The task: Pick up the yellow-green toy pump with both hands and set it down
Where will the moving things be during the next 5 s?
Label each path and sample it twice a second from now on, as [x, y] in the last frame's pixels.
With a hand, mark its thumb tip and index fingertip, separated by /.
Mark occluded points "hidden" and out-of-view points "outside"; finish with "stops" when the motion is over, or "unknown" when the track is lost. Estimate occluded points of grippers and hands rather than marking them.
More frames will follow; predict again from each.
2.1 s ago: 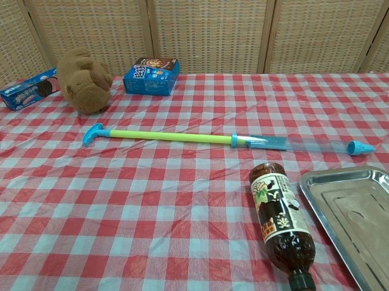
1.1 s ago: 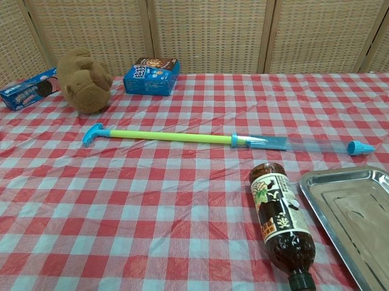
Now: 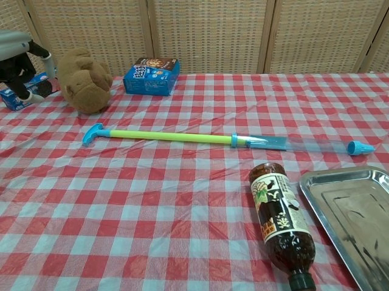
yellow-green toy pump: [229, 141] [229, 141] [229, 141] [229, 141] [229, 141] [228, 141] [228, 142] [231, 135] [229, 99] [222, 105] [217, 113]
left robot hand: [44, 100]/[52, 79] [78, 107]/[86, 93] [96, 119]/[103, 110] [112, 130]/[115, 121] [116, 135]/[120, 127] [118, 138]/[122, 131] [117, 139]/[121, 131] [113, 125]/[117, 117] [101, 98]/[103, 88] [86, 88]/[88, 77] [80, 83]/[82, 72]

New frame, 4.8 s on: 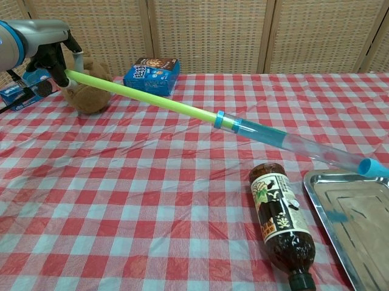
yellow-green toy pump: [215, 119] [222, 102] [229, 95] [236, 94] [239, 92] [237, 91] [233, 90] [231, 90] [234, 89] [237, 90] [243, 92]
left robot hand: [77, 85]/[80, 74] [83, 81]/[85, 70] [89, 81]/[89, 71] [94, 82]/[94, 72] [95, 83]/[95, 73] [90, 85]/[91, 74] [85, 86]/[86, 75] [86, 87]/[87, 76] [104, 90]/[105, 78] [125, 93]/[124, 82] [148, 97]/[148, 86]
right robot hand: outside outside [388, 130]/[386, 93] [388, 128]/[387, 100] outside outside outside outside [370, 112]/[367, 92] [351, 110]/[347, 91] [332, 109]/[327, 89]

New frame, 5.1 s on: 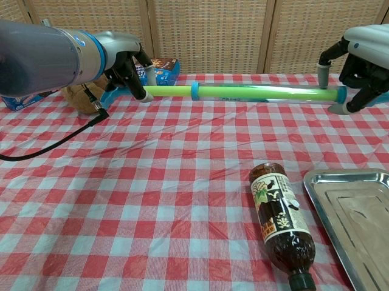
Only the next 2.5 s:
yellow-green toy pump: [244, 93] [249, 96] [250, 98] [251, 109] [259, 138] [259, 138]
left robot hand: [153, 98]/[153, 87] [165, 99]/[165, 89] [166, 98]/[166, 88] [158, 94]/[162, 85] [133, 95]/[144, 64] [94, 109]/[108, 33]
right robot hand: [328, 109]/[323, 89] [316, 113]/[313, 92] [318, 118]/[308, 88] [326, 125]/[303, 73] [350, 128]/[322, 55] [388, 130]/[360, 55]

